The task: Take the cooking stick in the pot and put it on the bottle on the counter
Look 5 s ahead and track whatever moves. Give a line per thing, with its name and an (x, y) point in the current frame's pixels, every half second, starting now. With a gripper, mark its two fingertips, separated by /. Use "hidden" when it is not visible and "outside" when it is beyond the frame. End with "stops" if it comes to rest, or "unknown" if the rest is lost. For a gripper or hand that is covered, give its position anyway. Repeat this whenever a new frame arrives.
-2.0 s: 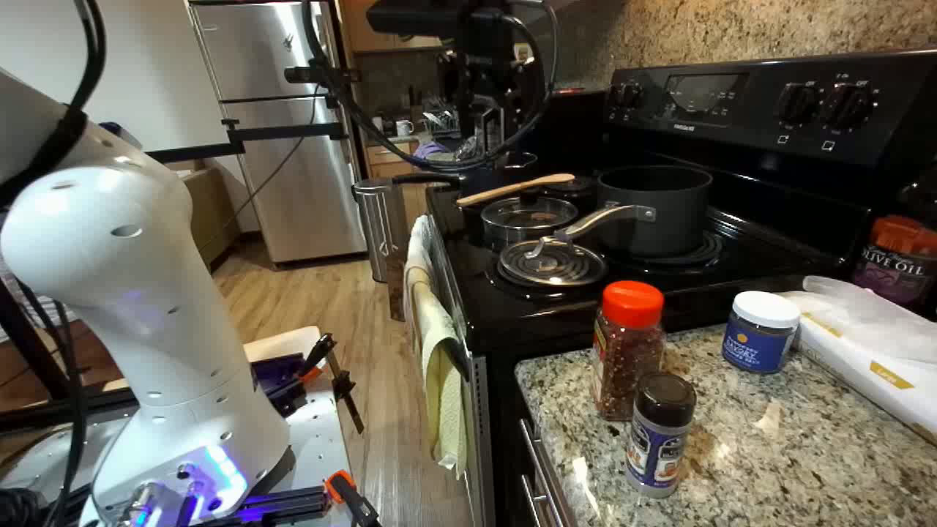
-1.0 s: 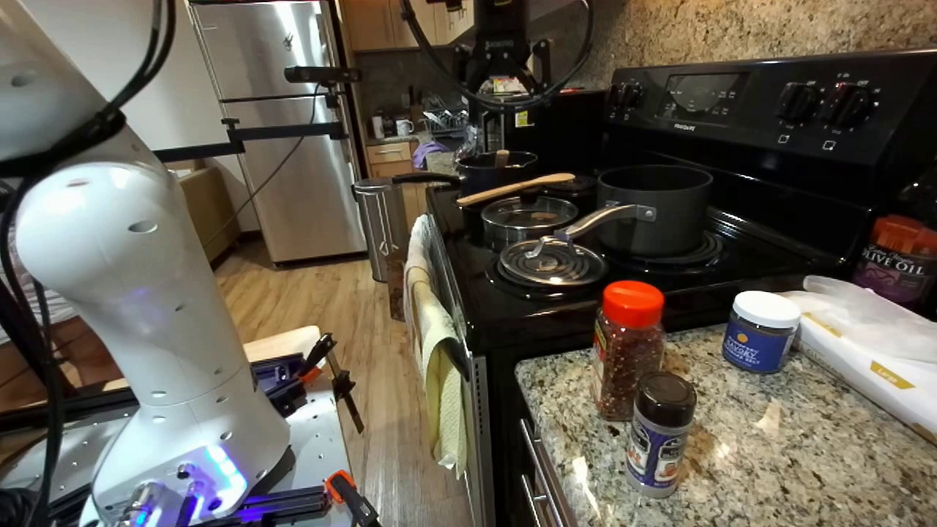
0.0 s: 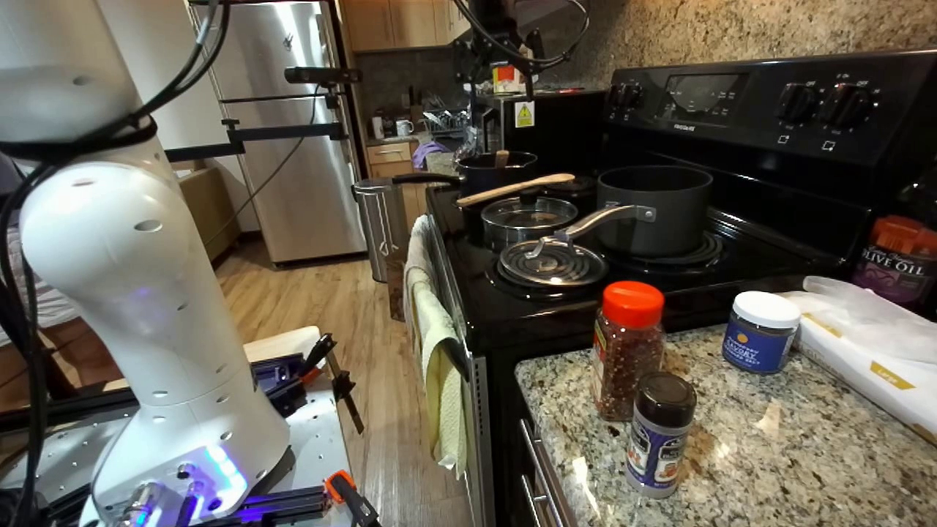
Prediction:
slotted wooden spoon: (502, 158) (502, 158) (502, 158) (502, 158) (502, 158) (502, 158) (502, 158) (502, 157) (505, 146) (515, 129) (526, 125)
gripper: (529, 101)/(478, 108) (530, 110)/(483, 118) (520, 133)/(478, 139) (508, 142)/(468, 146) (512, 149)/(472, 152) (518, 157)/(479, 160) (514, 165)/(490, 167) (509, 167)/(496, 168) (513, 154)/(501, 155) (523, 121)/(509, 124) (518, 125)/(503, 127)

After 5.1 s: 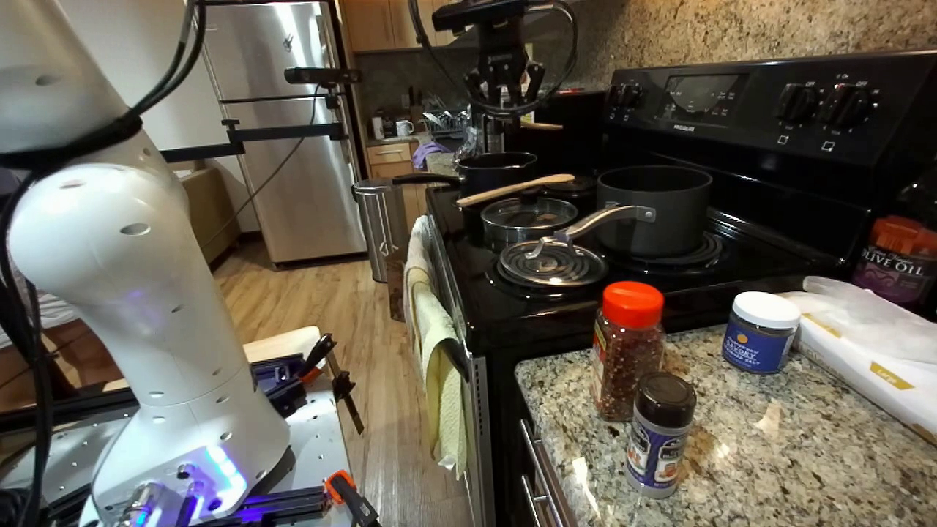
slotted wooden spoon: (529, 124) (536, 126) (555, 122) (602, 133) (626, 154) (644, 176) (661, 199) (663, 235) (662, 258) (654, 267) (641, 281)
gripper: (516, 132)/(501, 134) (510, 142)/(496, 143) (526, 141)/(511, 140) (544, 156)/(532, 152) (534, 172)/(524, 165) (539, 175)/(531, 170) (545, 211)/(540, 204) (513, 269)/(512, 258) (511, 283)/(512, 271) (506, 286)/(507, 274) (504, 301)/(505, 289)

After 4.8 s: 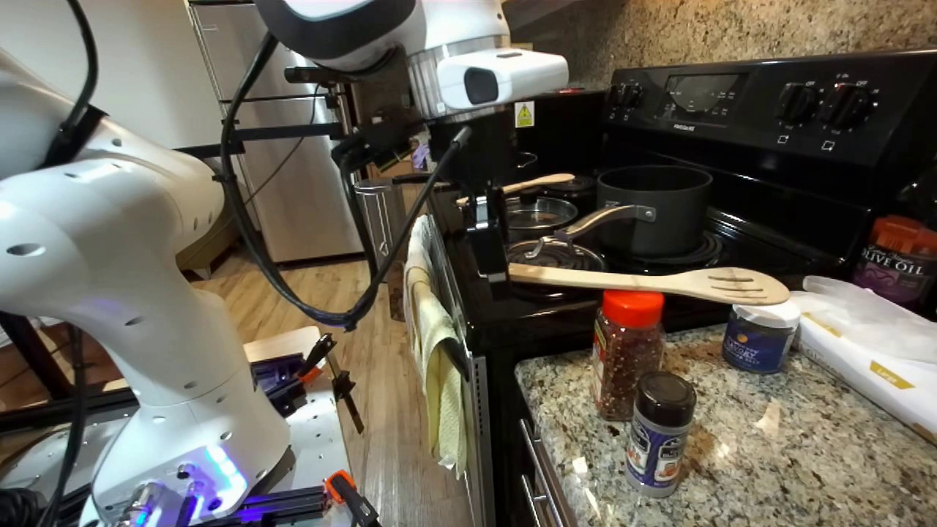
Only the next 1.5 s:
gripper: (503, 299)/(503, 287) (503, 305)/(505, 284) (500, 306)/(506, 269) (490, 230)/(499, 205)

